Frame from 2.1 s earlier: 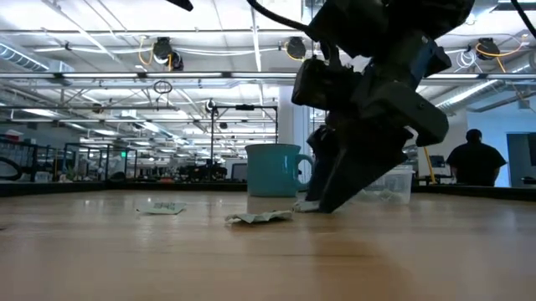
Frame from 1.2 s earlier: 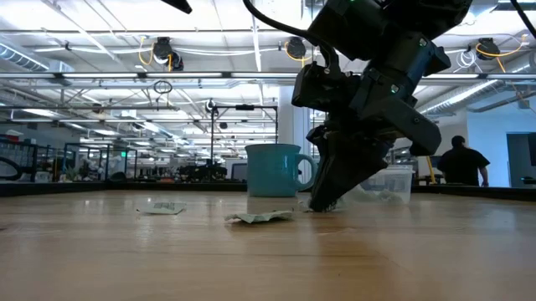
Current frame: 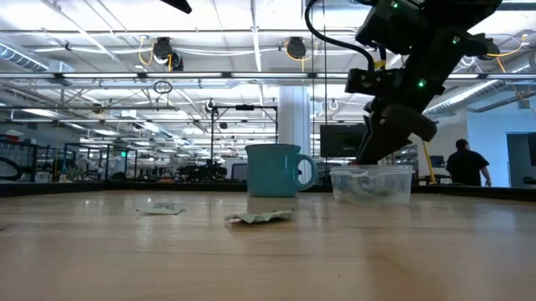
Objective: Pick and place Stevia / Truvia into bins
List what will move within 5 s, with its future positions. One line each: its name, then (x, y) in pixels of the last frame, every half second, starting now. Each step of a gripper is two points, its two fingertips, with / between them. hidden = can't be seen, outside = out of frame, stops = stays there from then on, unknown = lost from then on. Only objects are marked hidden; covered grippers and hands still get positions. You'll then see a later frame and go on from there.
crumpled green sweetener packet: (260, 217) (260, 217) (260, 217) (250, 218) (290, 185) (331, 151) (358, 142) (365, 169) (370, 186) stops
robot's left gripper: (191, 13)/(188, 10) (190, 14)/(187, 11) (190, 15)/(187, 12) (188, 16)/(186, 12) (189, 16)/(186, 12) (189, 16)/(186, 12) (189, 16)/(186, 12) (188, 16)/(185, 13) (161, 67)/(152, 61) (180, 135)/(173, 128) (172, 176)/(154, 170)
robot's right gripper: (363, 157)/(362, 155) (319, 113)/(313, 114) (289, 118)/(273, 123) (282, 225)/(267, 219) (279, 213)/(274, 211) (285, 157)/(284, 157) (371, 126)/(371, 126) (358, 139)/(356, 136) (325, 99)/(326, 98) (316, 80)/(316, 77) (316, 80)/(316, 77)

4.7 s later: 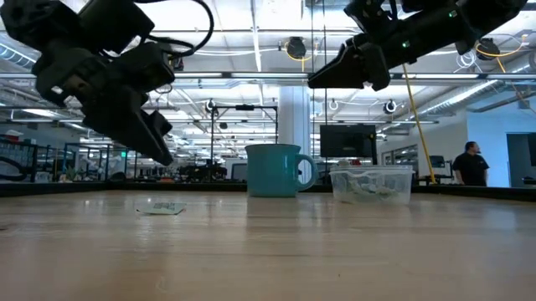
printed green sweetener packet: (161, 208) (161, 208) (179, 202) (203, 185) (264, 136) (333, 131) (359, 168) (359, 182) stops
robot's left gripper: (167, 160)/(157, 155) (172, 200)/(143, 200) (182, 213)/(161, 216) (198, 195)/(194, 196) (272, 131)/(270, 132) (347, 117)/(348, 116) (356, 151)/(359, 152) (314, 98)/(312, 95) (201, 55)/(183, 38) (47, 85)/outside outside
robot's right gripper: (316, 81)/(317, 78) (316, 80)/(316, 77) (315, 79)/(316, 76) (315, 79)/(316, 76) (324, 70)/(325, 67) (370, 46)/(368, 49) (371, 49)/(369, 51) (350, 45)/(349, 48) (328, 25)/(324, 32) (316, 23)/(314, 29) (314, 5)/(312, 7)

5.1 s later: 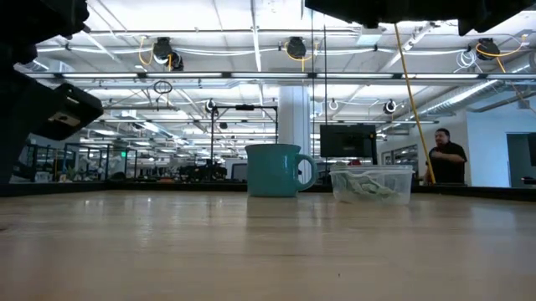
pale green sweetener packet: hidden hidden hidden (12, 221) (189, 169) (302, 153) (367, 178) stops
robot's left gripper: outside outside outside outside (189, 181)/(189, 182) (298, 119)/(298, 119) (352, 150)/(355, 151) (289, 91)/(290, 93) (154, 14)/(152, 10) (108, 18)/(101, 6) (105, 11)/outside
robot's right gripper: (314, 4)/(312, 6) (313, 5)/(312, 2) (313, 2)/outside (314, 7)/(312, 4) (314, 7)/(312, 5) (323, 41)/(323, 36) (349, 44)/(351, 42) (370, 28)/(374, 25) (390, 21)/(394, 21) (401, 26)/(395, 35) (402, 59)/(397, 66)

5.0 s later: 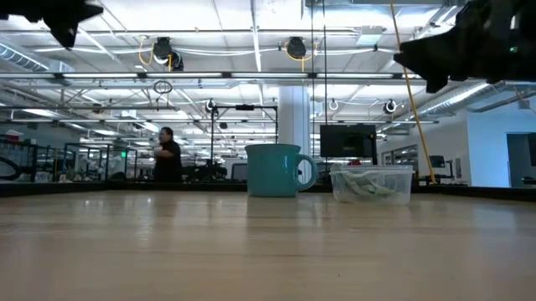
robot's left gripper: (105, 11)/outside (129, 48)/(122, 37) (135, 79)/(127, 70) stops
robot's right gripper: (402, 59)/(397, 66) (395, 80)/(392, 85) (395, 70)/(392, 73) stops

